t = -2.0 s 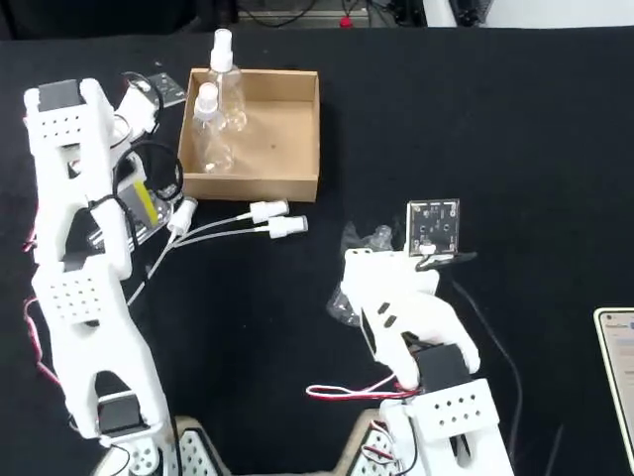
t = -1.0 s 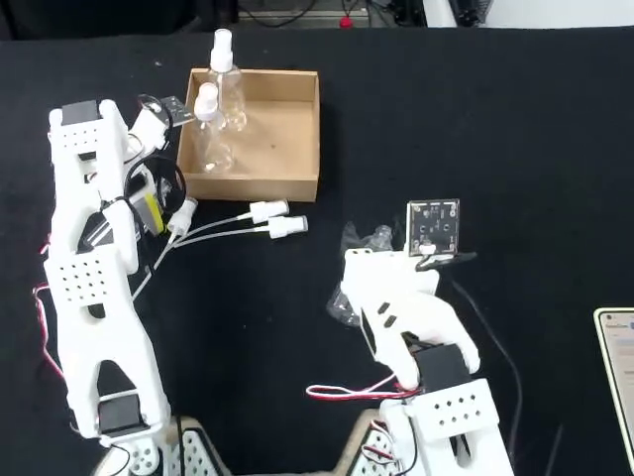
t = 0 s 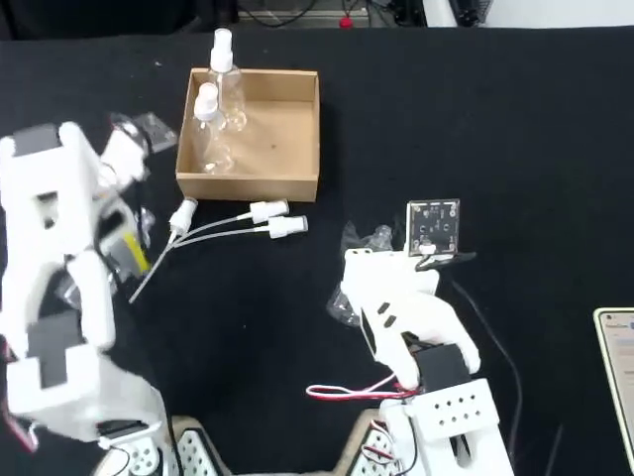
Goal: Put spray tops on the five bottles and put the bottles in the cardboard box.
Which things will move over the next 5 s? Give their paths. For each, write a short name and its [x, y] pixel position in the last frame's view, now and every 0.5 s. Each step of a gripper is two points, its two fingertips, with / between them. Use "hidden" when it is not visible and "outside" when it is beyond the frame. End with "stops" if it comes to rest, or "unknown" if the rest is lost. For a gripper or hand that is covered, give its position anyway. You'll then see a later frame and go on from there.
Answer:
clear plastic bottle: [101, 261] [141, 280] [182, 300] [205, 309] [202, 306] [198, 303] [193, 303] [196, 306] [209, 310] [221, 315] [214, 312]
left gripper: [116, 241]/[148, 270] [150, 259]/[185, 286] [184, 278]/[223, 303] [203, 285]/[244, 305] [200, 276]/[243, 290] [198, 278]/[241, 293] [195, 283]/[236, 300] [199, 282]/[239, 299] [212, 282]/[251, 303] [226, 282]/[263, 307] [214, 275]/[250, 301]

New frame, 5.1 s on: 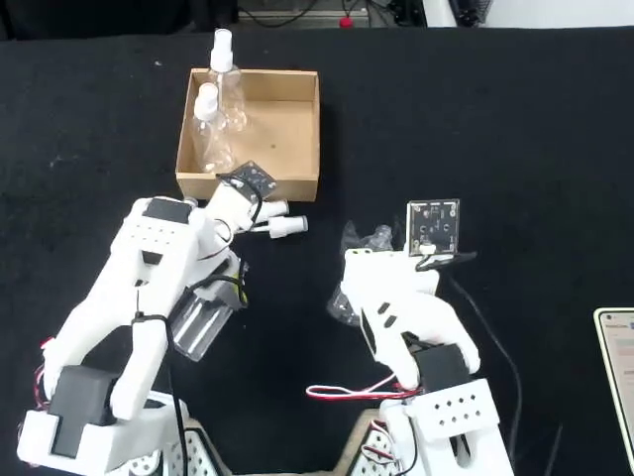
clear plastic bottle: [211, 311] [210, 313] [208, 311] [203, 303] [184, 288] [171, 292] [140, 281] [125, 283] [108, 286] [85, 289] [85, 289]
left gripper: [210, 274]/[247, 299] [208, 290]/[244, 315] [209, 294]/[246, 318] [204, 278]/[243, 299] [184, 268]/[228, 275] [163, 265]/[209, 266] [123, 254]/[168, 249] [107, 256]/[151, 248] [86, 260]/[129, 247] [57, 264]/[99, 247] [57, 264]/[99, 247]
right gripper: [350, 221]/[397, 217] [350, 221]/[397, 217] [350, 221]/[397, 217] [349, 222]/[397, 217] [347, 224]/[394, 218] [304, 224]/[353, 210] [280, 217]/[325, 214] [234, 221]/[277, 217] [195, 222]/[236, 218] [168, 218]/[206, 216] [170, 216]/[201, 220]

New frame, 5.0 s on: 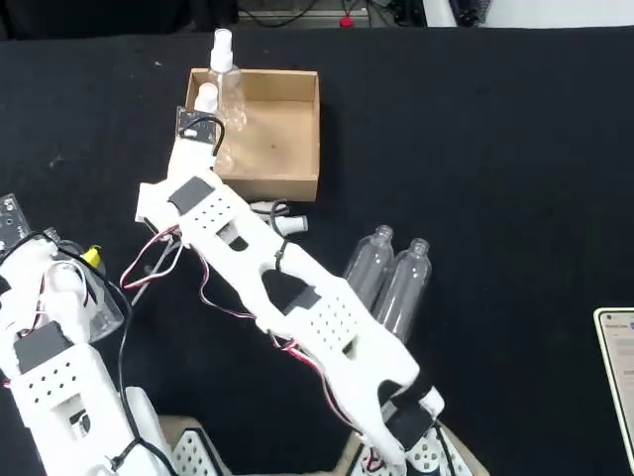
clear plastic bottle: [85, 289] [85, 289] [85, 289] [85, 289] [85, 289] [85, 289] [85, 289] [85, 289] [85, 289] [94, 284] [151, 266]
white spray top with tube: [172, 236] [183, 243] [173, 239] [163, 236] [164, 236] [206, 277] [263, 318] [282, 327] [287, 329] [296, 306] [336, 230]
left gripper: [57, 264]/[99, 247] [57, 264]/[99, 247] [57, 264]/[99, 247] [57, 264]/[99, 247] [57, 264]/[99, 247] [57, 264]/[99, 247] [57, 264]/[99, 247] [57, 264]/[99, 247] [57, 264]/[99, 247] [67, 259]/[111, 244] [130, 239]/[179, 235]
right gripper: [170, 216]/[201, 220] [178, 217]/[200, 221] [165, 210]/[187, 212] [151, 203]/[175, 202] [148, 201]/[173, 198] [182, 248]/[207, 239] [237, 296]/[259, 284] [254, 308]/[275, 295] [259, 309]/[279, 296] [268, 284]/[289, 271] [314, 205]/[341, 198]

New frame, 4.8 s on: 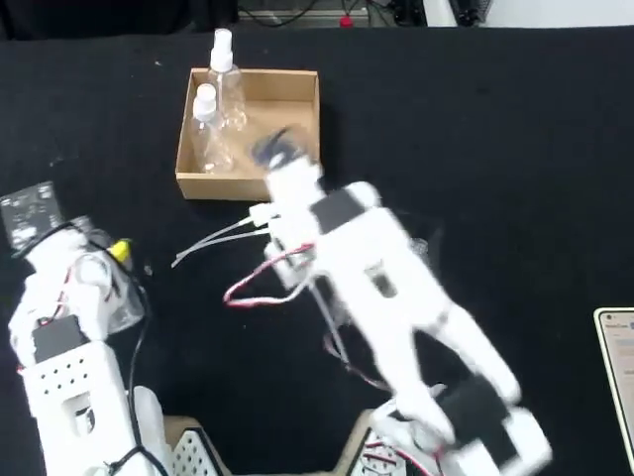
clear plastic bottle: [107, 277] [218, 250] [252, 256] [286, 262] [300, 267] [301, 270] [305, 273] stops
white spray top with tube: [305, 271] [382, 169] [405, 148] [427, 127] [411, 123] [392, 133] [387, 147] [388, 154] [406, 145] [397, 161] [367, 178]
left gripper: [81, 251]/[129, 240] [202, 220]/[256, 228] [241, 223]/[293, 241] [280, 225]/[330, 254] [295, 228]/[344, 261] [297, 231]/[346, 265] [301, 233]/[349, 267] stops
right gripper: [280, 245]/[303, 235] [365, 146]/[397, 143] [388, 123]/[424, 128] [412, 101]/[451, 114] [398, 96]/[437, 109] [380, 106]/[417, 118] [375, 119]/[413, 131] [377, 125]/[416, 137] [396, 115]/[439, 129] [387, 131]/[428, 144] [356, 150]/[393, 158]

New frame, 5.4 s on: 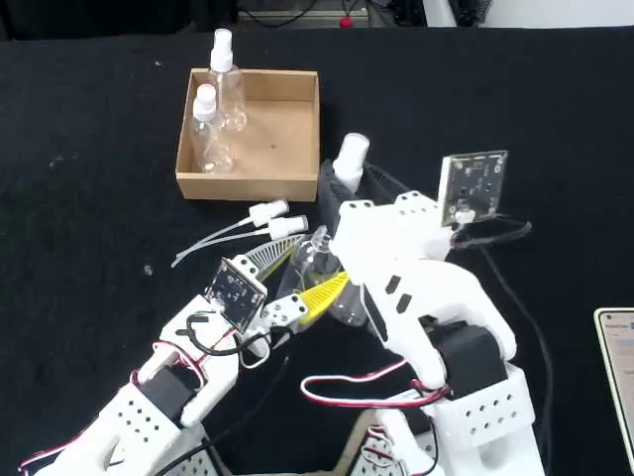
clear plastic bottle: [308, 276] [306, 278] [306, 279] [306, 281] [305, 281] [301, 278] [295, 275] [283, 269] [249, 244] [207, 205] [190, 186]
white spray top with tube: [343, 185] [328, 210] [327, 224] [326, 237] [324, 247] [322, 243] [316, 238] [299, 226] [258, 199] [200, 168] [176, 143]
left gripper: [304, 235]/[352, 270] [303, 238]/[350, 275] [303, 239]/[349, 277] [304, 240]/[349, 279] [303, 240]/[348, 280] [299, 237]/[345, 274] [292, 232]/[340, 266] [276, 220]/[328, 248] [238, 201]/[291, 220] [181, 170]/[242, 177] [158, 148]/[222, 148]
right gripper: [328, 160]/[364, 162] [313, 191]/[348, 187] [311, 207]/[346, 201] [309, 223]/[345, 214] [308, 235]/[347, 221] [310, 230]/[360, 207] [320, 224]/[380, 196] [358, 213]/[423, 194] [349, 230]/[405, 216] [331, 248]/[372, 233] [328, 251]/[366, 236]

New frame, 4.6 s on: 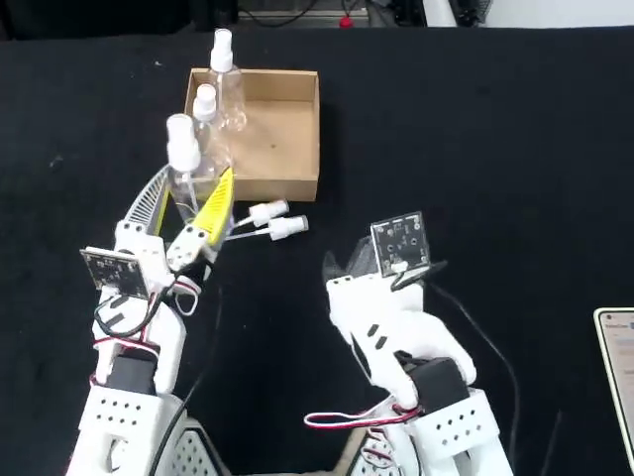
clear plastic bottle: [198, 197] [189, 179] [189, 156] [200, 145] [221, 130] [234, 124] [235, 130] [229, 128] [220, 124] stops
white spray top with tube: [187, 162] [176, 135] [177, 107] [189, 98] [214, 84] [230, 81] [231, 90] [223, 91] [211, 90] [209, 89] [206, 88]
left gripper: [169, 164]/[232, 168] [158, 141]/[221, 142] [160, 119]/[221, 119] [173, 106]/[232, 107] [199, 89]/[259, 91] [215, 82]/[274, 84] [216, 87]/[274, 90] [208, 88]/[265, 91] [196, 85]/[253, 87] [193, 85]/[251, 86] [190, 87]/[250, 85]
right gripper: [328, 251]/[366, 236] [328, 251]/[366, 236] [328, 252]/[366, 236] [328, 254]/[366, 237] [328, 254]/[366, 237] [328, 253]/[366, 237] [328, 252]/[366, 236] [328, 252]/[366, 236] [344, 222]/[390, 212] [367, 151]/[421, 149] [361, 118]/[405, 114]

